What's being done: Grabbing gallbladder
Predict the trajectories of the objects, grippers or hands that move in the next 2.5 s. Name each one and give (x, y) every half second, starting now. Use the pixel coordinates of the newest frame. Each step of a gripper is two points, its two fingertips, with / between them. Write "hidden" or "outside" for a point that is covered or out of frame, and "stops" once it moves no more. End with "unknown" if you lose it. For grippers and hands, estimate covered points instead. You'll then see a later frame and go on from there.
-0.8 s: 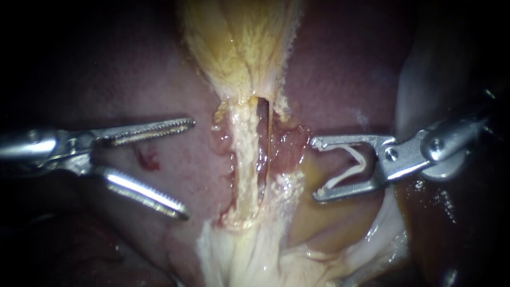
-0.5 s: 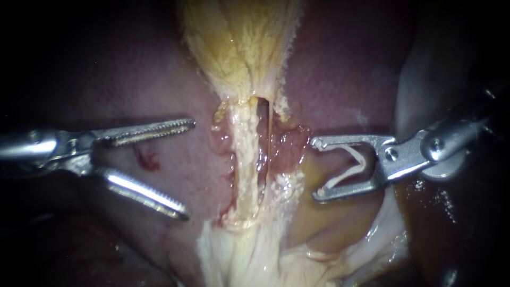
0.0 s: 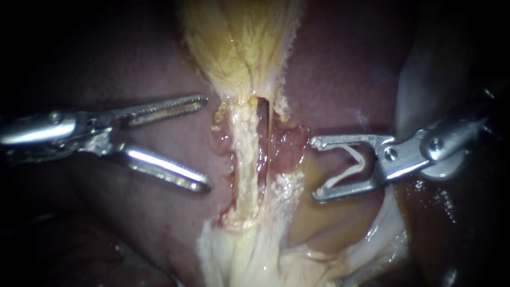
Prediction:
left gripper: (206, 100)/(209, 189) (233, 84)/(238, 155) (236, 97)/(237, 135) (232, 104)/(229, 117) (204, 91)/(199, 104) (185, 81)/(180, 93)

